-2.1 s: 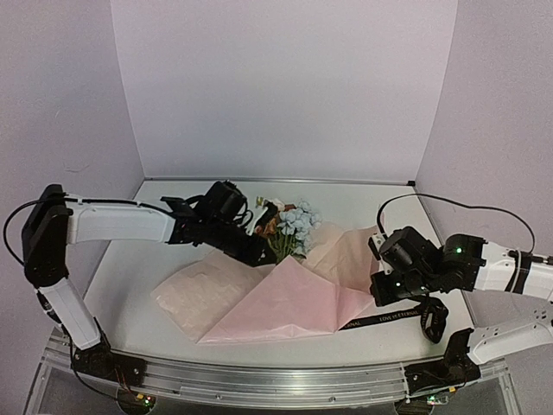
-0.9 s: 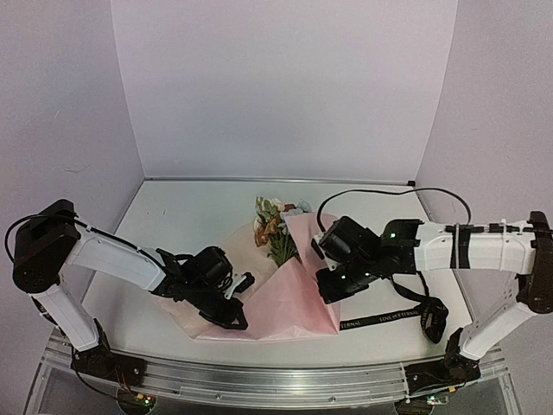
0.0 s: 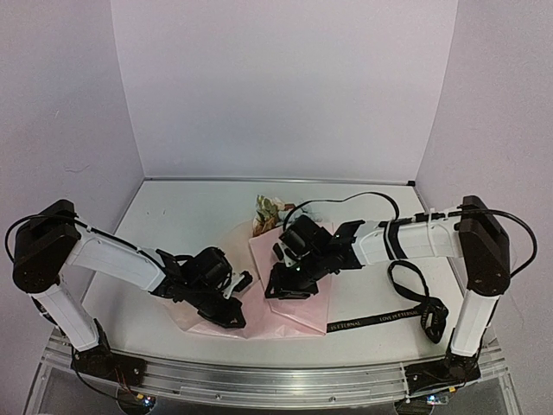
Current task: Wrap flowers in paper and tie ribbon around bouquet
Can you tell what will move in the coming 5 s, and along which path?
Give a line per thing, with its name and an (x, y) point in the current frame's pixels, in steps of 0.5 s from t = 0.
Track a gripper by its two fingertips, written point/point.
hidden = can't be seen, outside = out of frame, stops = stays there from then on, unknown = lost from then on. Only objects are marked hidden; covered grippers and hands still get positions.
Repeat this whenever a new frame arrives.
left gripper: (245, 325)/(243, 328) (245, 325)/(242, 329) (242, 314)/(239, 318) (234, 310)/(231, 313) (225, 307)/(222, 310) (229, 316)/(226, 320) (225, 321)/(221, 325) (223, 325)/(220, 329) (197, 324)/(193, 327) (189, 322)/(184, 327) (184, 320)/(179, 328)
right gripper: (265, 294)/(269, 297) (286, 289)/(291, 292) (285, 316)/(289, 318) (275, 316)/(279, 319) (262, 310)/(268, 313) (257, 306)/(262, 309) (252, 322)/(256, 324) (254, 328)/(259, 331) stops

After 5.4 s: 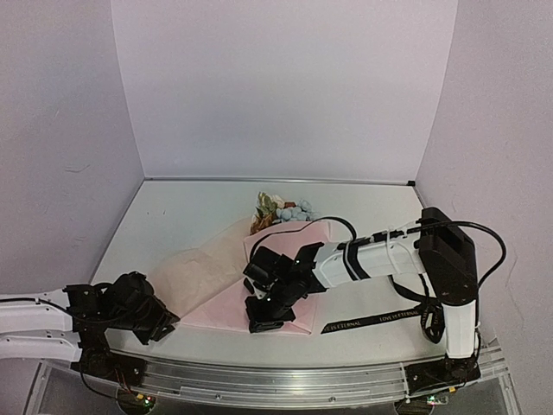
pink wrapping paper: (251, 280) (252, 279) (253, 278) (253, 278) (257, 275) (261, 273) (266, 272) (271, 272) stops
left gripper: (180, 319)/(175, 329) (180, 314)/(176, 322) (181, 310)/(178, 315) (181, 305)/(180, 308) (195, 296)/(193, 299) (208, 288)/(207, 290) (221, 283)/(220, 286) (234, 281)/(233, 284) (237, 278)/(236, 281) (233, 273)/(232, 276) (232, 276)/(231, 278)
right gripper: (250, 329)/(254, 332) (249, 327)/(253, 330) (248, 325)/(252, 328) (247, 323)/(251, 326) (240, 320)/(245, 323) (233, 317)/(238, 320) (257, 314)/(268, 316) (292, 310)/(312, 311) (305, 306)/(312, 309) (251, 314)/(256, 316) (247, 321)/(252, 323)

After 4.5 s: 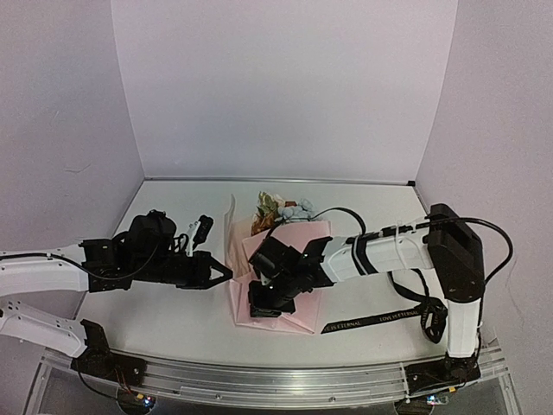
left gripper: (233, 273)/(232, 276) (232, 276)/(231, 278) (250, 275)/(249, 278) (269, 274)/(268, 277) (300, 291)/(298, 295) (306, 291)/(304, 294) (306, 293)/(304, 297) (295, 288)/(290, 294) (269, 319)/(265, 322) (267, 329)/(264, 333) (269, 331)/(266, 334)
right gripper: (251, 314)/(256, 316) (247, 321)/(252, 323) (279, 314)/(285, 316) (312, 307)/(318, 309) (331, 297)/(340, 300) (313, 263)/(336, 273) (310, 266)/(320, 271) (313, 263)/(317, 265) (314, 265)/(317, 267) (320, 269)/(323, 271) (308, 274)/(312, 277)

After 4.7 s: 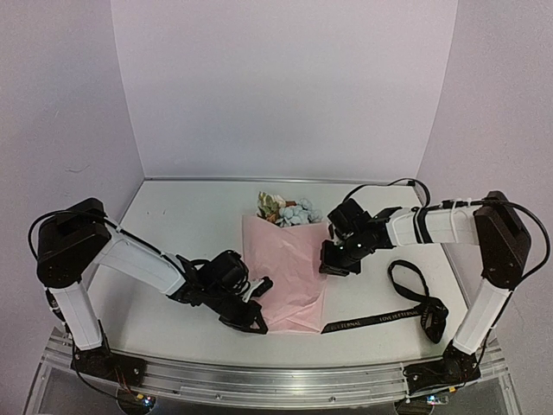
left gripper: (268, 330)/(265, 334) (270, 332)/(266, 335) (271, 329)/(268, 333) (273, 324)/(270, 327) (269, 322)/(265, 325) (266, 324)/(263, 327) (266, 325)/(263, 329) (266, 326)/(263, 329) (266, 326)/(263, 329) (268, 315)/(265, 319) (267, 284)/(264, 288)
right gripper: (319, 271)/(323, 273) (298, 277)/(303, 280) (293, 288)/(297, 290) (298, 302)/(303, 305) (302, 306)/(307, 309) (285, 305)/(291, 307) (283, 311)/(288, 314) (291, 316)/(296, 318) (303, 313)/(308, 316) (307, 312)/(312, 315) (302, 301)/(307, 303)

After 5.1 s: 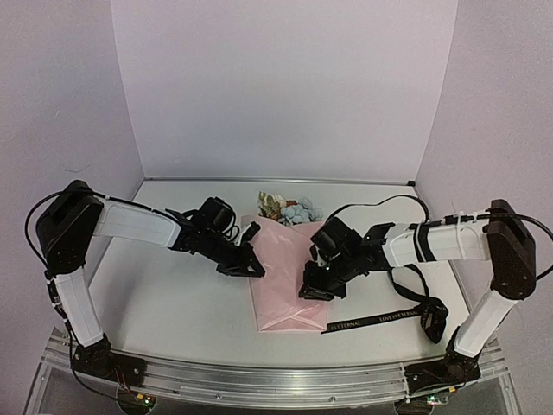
left gripper: (265, 273)/(262, 277) (275, 294)/(271, 297) (272, 295)/(269, 298) (265, 293)/(262, 297) (265, 294)/(262, 298) (269, 299)/(266, 303) (268, 298)/(264, 301) (264, 288)/(261, 292) (264, 265)/(260, 269) (261, 235)/(257, 239) (249, 209)/(245, 214)
right gripper: (299, 296)/(304, 298) (301, 302)/(307, 304) (310, 313)/(315, 316) (308, 309)/(315, 311) (304, 301)/(313, 304) (301, 303)/(310, 305) (308, 311)/(314, 314) (308, 311)/(314, 314) (308, 311)/(314, 314) (308, 311)/(314, 314) (307, 306)/(315, 309)

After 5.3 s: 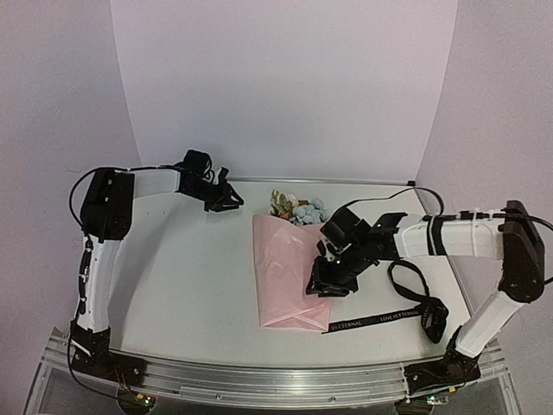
black printed ribbon: (408, 308) (408, 308) (407, 307) (407, 306) (405, 305) (402, 304) (392, 301) (380, 296) (377, 296) stops
left gripper: (244, 202)/(239, 207) (272, 238)/(266, 243) (275, 246)/(270, 251) (278, 254)/(273, 259) (286, 259)/(281, 264) (305, 262)/(301, 267) (340, 278)/(335, 283) (350, 289)/(342, 296) (342, 275)/(335, 283) (333, 261)/(327, 270) (327, 249)/(321, 259)
right gripper: (306, 293)/(318, 297) (340, 309)/(360, 310) (356, 308)/(370, 310) (372, 307)/(380, 309) (384, 303)/(388, 306) (387, 295)/(390, 298) (372, 279)/(376, 281) (348, 264)/(352, 268) (366, 273)/(376, 279) (384, 282)/(400, 291) (399, 290)/(419, 300)

